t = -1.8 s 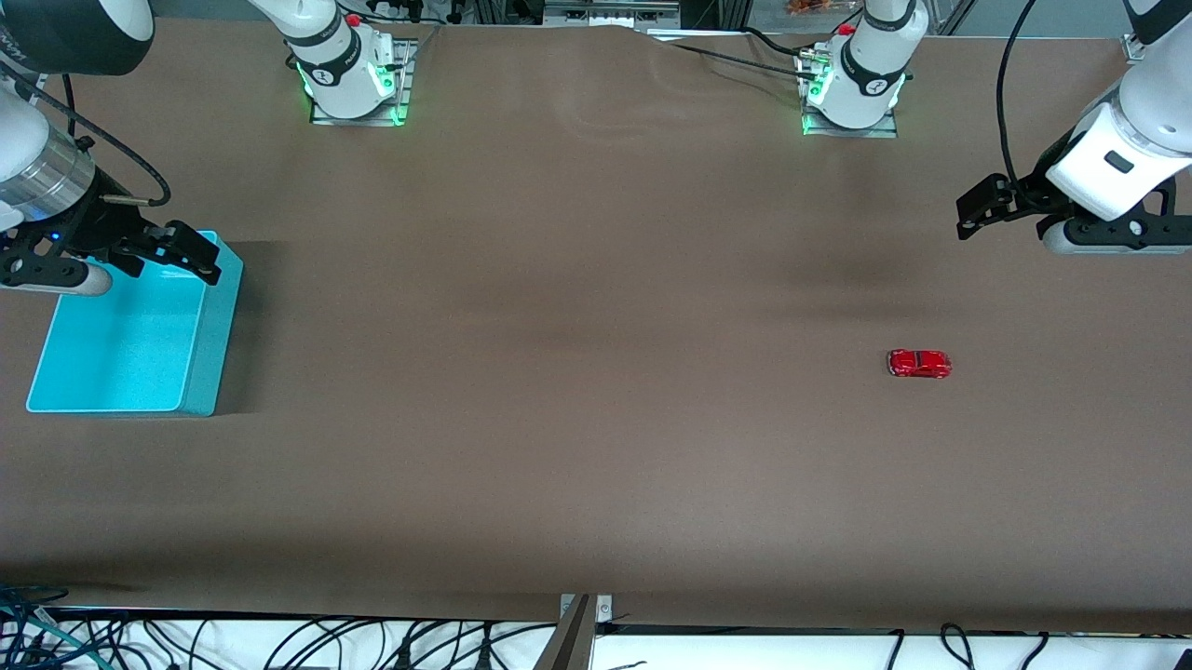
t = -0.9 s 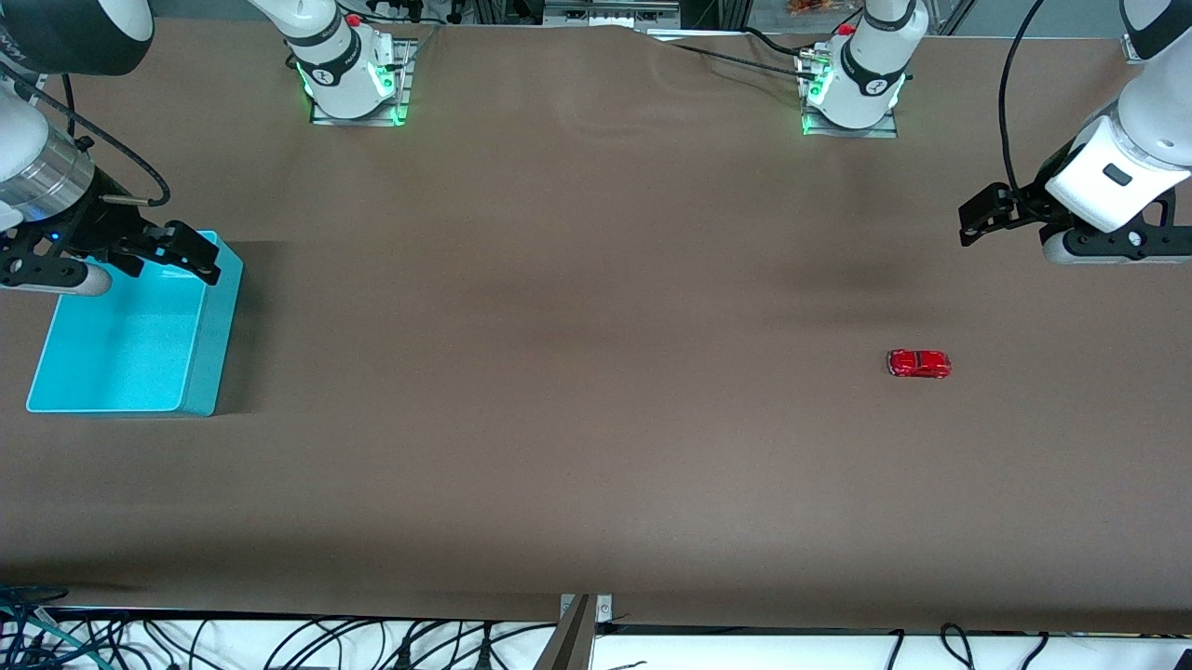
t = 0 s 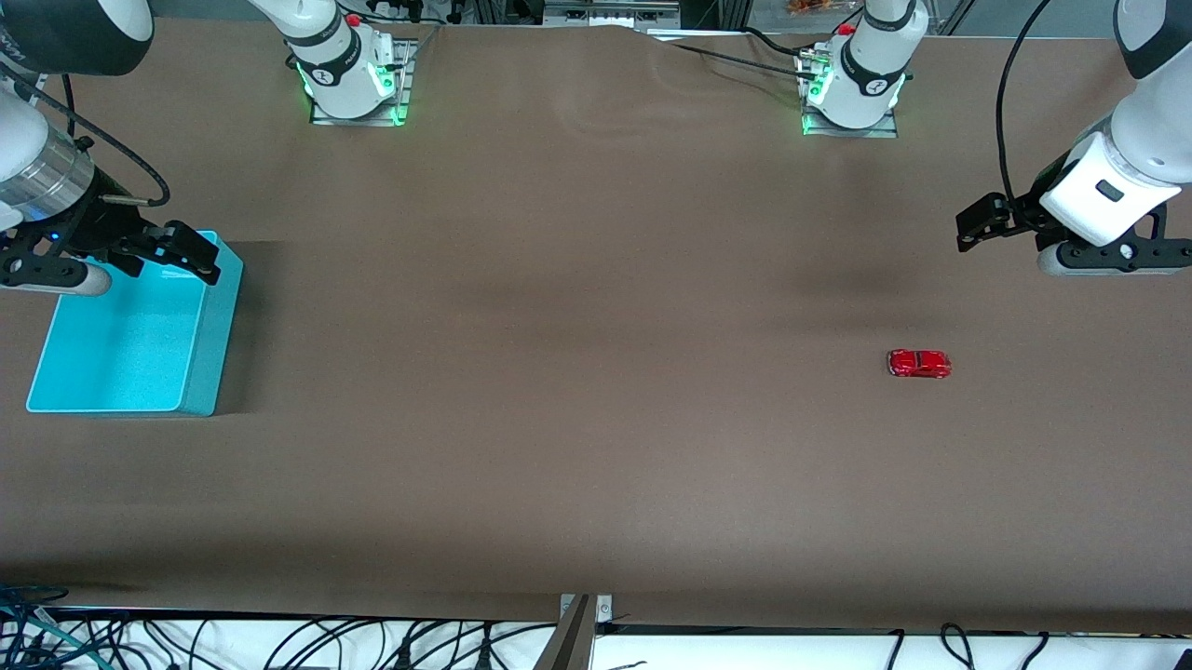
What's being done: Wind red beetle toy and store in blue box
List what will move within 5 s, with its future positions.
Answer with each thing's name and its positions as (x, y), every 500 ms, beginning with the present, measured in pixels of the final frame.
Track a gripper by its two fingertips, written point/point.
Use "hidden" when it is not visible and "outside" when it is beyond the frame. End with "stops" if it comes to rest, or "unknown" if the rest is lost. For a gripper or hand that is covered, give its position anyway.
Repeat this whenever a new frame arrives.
red beetle toy car: (918, 363) (918, 363) (918, 363) (918, 363) (918, 363) (918, 363) (918, 363) (918, 363) (917, 361) (938, 361) (978, 360)
robot's left gripper: (963, 243)/(1034, 243) (961, 246)/(1031, 252) (973, 239)/(1036, 270) (973, 254)/(1014, 303) (950, 306)/(972, 357) (946, 332)/(955, 380) (931, 338)/(937, 384) (920, 344)/(924, 376) (919, 350)/(921, 372) (945, 349)/(948, 371) (988, 349)/(990, 371)
robot's right gripper: (151, 273)/(221, 279) (129, 253)/(200, 261) (105, 244)/(177, 249) stops

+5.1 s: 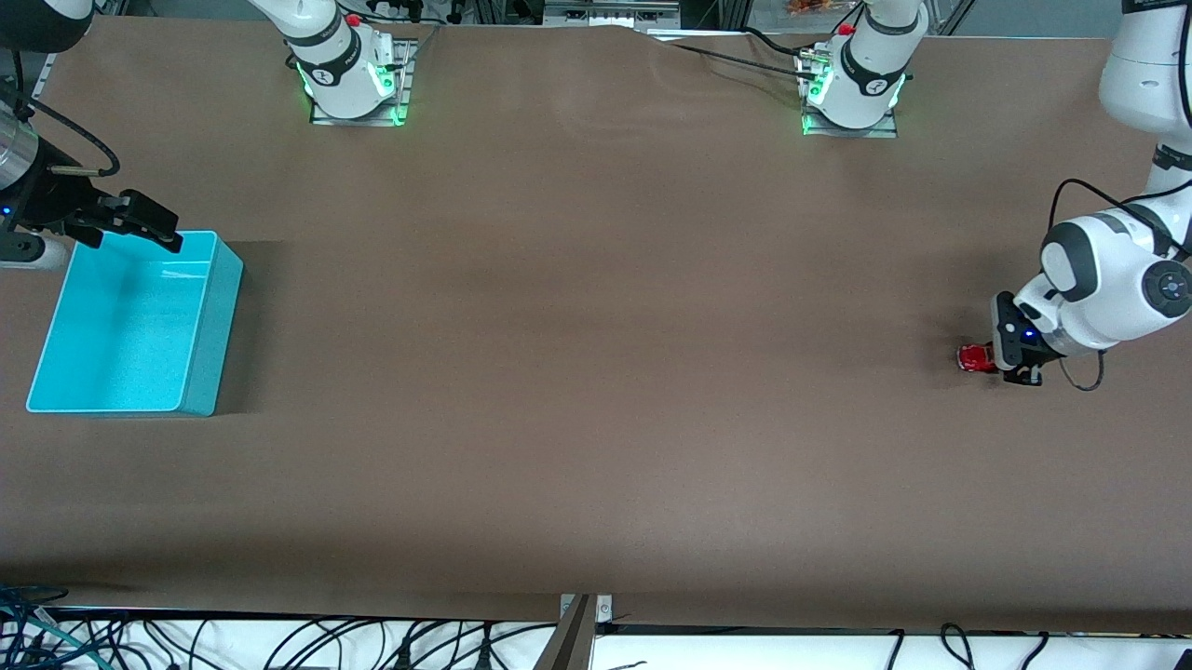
red beetle toy car: (987, 359) (1004, 358) (1012, 357) (1009, 348) (945, 345) (718, 341) (461, 341) (272, 350) stops
robot's left gripper: (997, 349)/(1000, 371) (1010, 349)/(1012, 371) (1014, 349)/(1017, 371) (1004, 327)/(1007, 371) (1005, 329)/(1009, 373) (1006, 329)/(1010, 373) (1006, 329)/(1010, 373) (1012, 332)/(1016, 376) (1049, 325)/(1064, 374) (1047, 284)/(1092, 333) (998, 264)/(1061, 295)
robot's right gripper: (112, 245)/(185, 248) (112, 245)/(185, 248) (112, 245)/(185, 248) (113, 245)/(185, 248) (113, 245)/(185, 248) (113, 245)/(185, 248) (113, 245)/(185, 248) (111, 246)/(184, 249) (140, 267)/(210, 268) (154, 302)/(220, 290) (164, 331)/(222, 303)

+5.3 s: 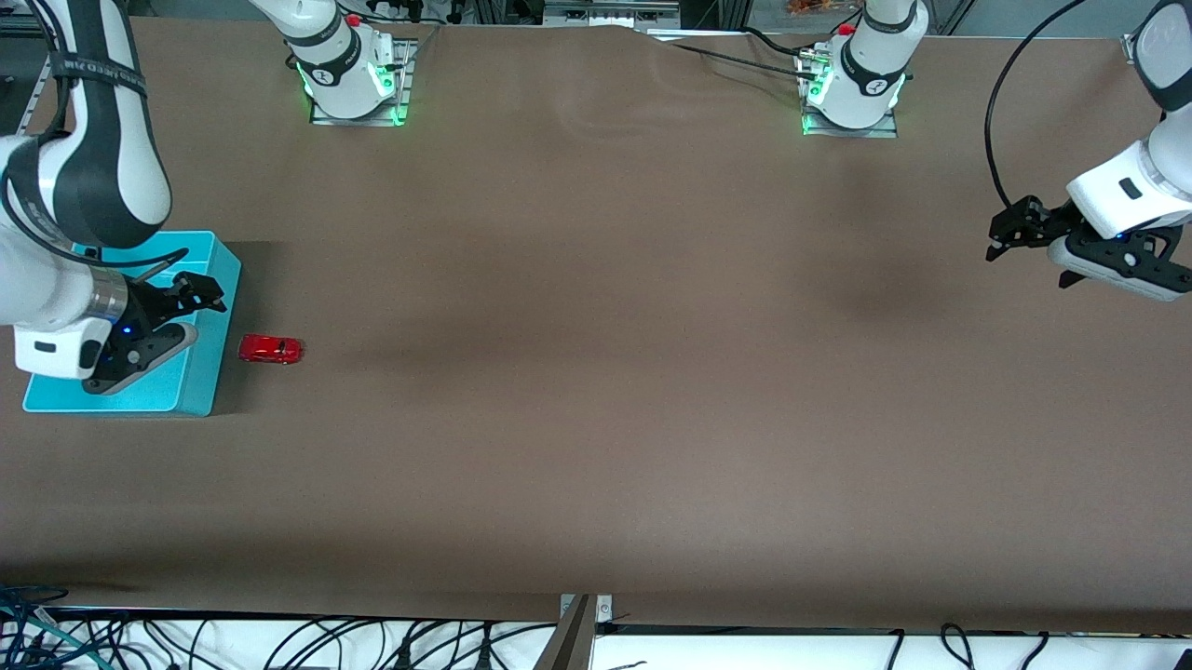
red beetle toy car: (270, 350) (270, 350) (270, 350) (270, 350) (270, 350) (270, 351) (271, 354) (265, 359) (242, 368) (194, 347) (155, 316)
robot's left gripper: (991, 244)/(1058, 267) (1003, 213)/(1079, 230) (1016, 219)/(1093, 232) stops
robot's right gripper: (177, 348)/(228, 311) (200, 365)/(236, 321) (222, 369)/(251, 323) (242, 372)/(263, 326) (255, 376)/(269, 332) (261, 375)/(272, 338) (267, 369)/(274, 347) (264, 374)/(270, 350) (232, 386)/(239, 360) (179, 359)/(189, 332) (148, 326)/(156, 299)

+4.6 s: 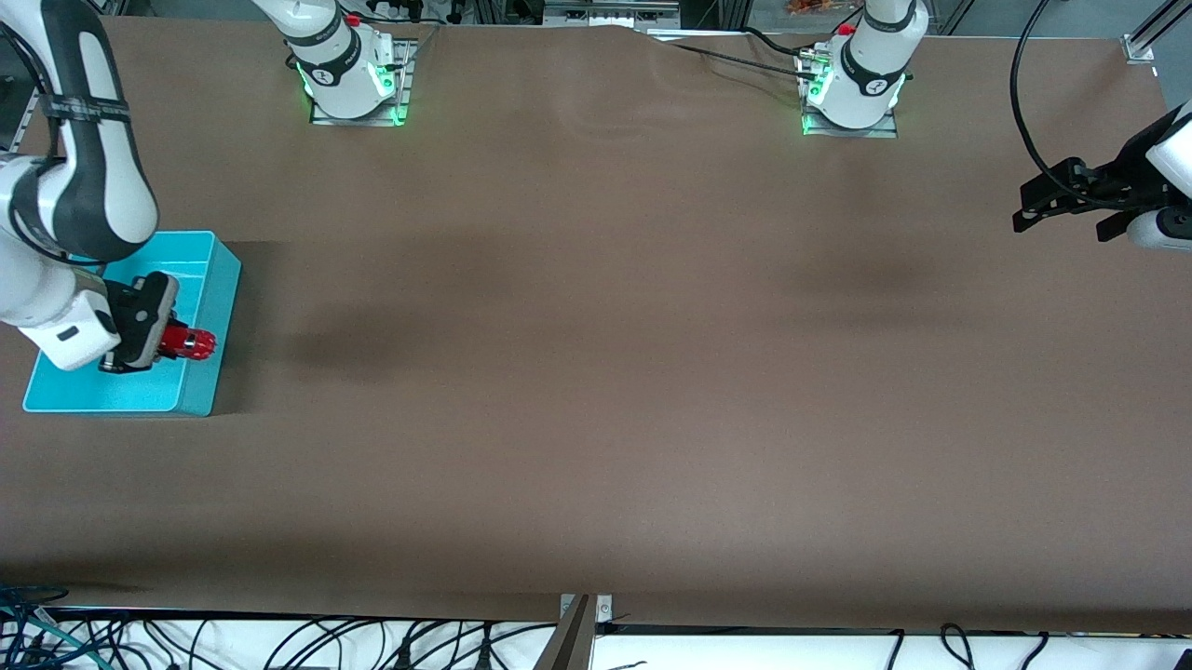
red beetle toy car: (182, 341) (147, 309) (145, 281) (152, 277) (159, 273) (163, 272) stops
robot's right gripper: (171, 349)/(180, 322) (147, 320)/(153, 294) (149, 294)/(154, 269) (155, 290)/(158, 266) (165, 286)/(167, 263) (168, 286)/(170, 263) (162, 294)/(165, 258) (139, 310)/(142, 263) (112, 323)/(118, 270) (89, 306)/(114, 250) (95, 274)/(146, 230)

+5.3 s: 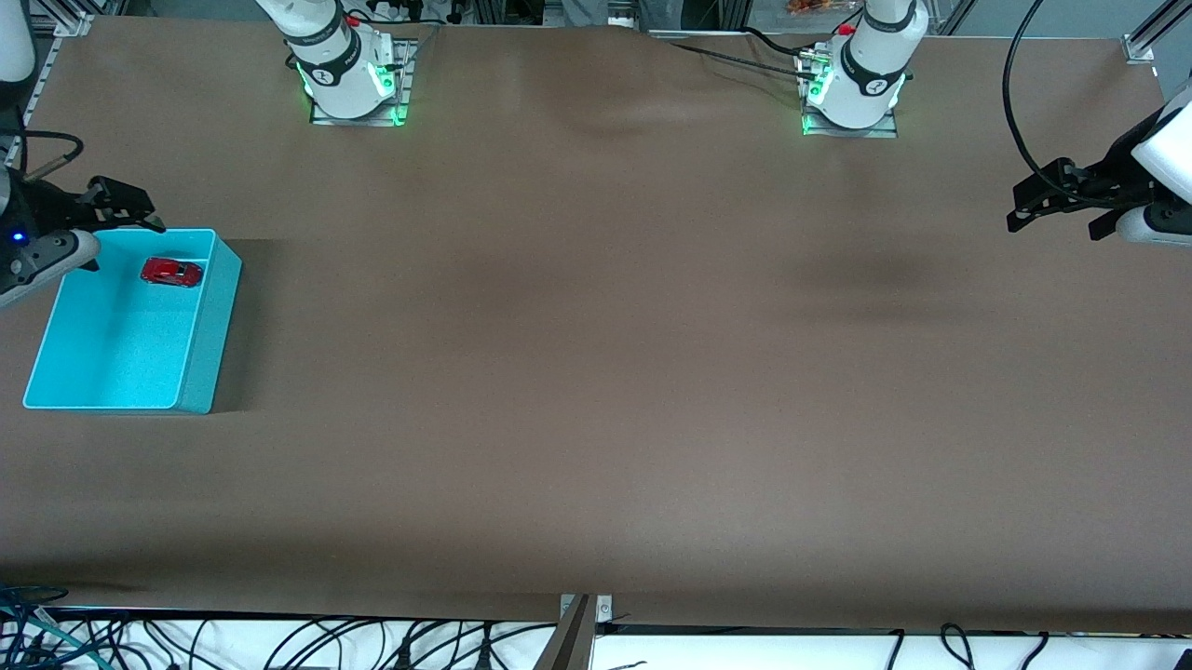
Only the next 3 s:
robot's right gripper: (113, 264)/(174, 231) (143, 245)/(210, 236) (143, 236)/(210, 234) (143, 222)/(212, 222) (124, 226)/(193, 230) stops

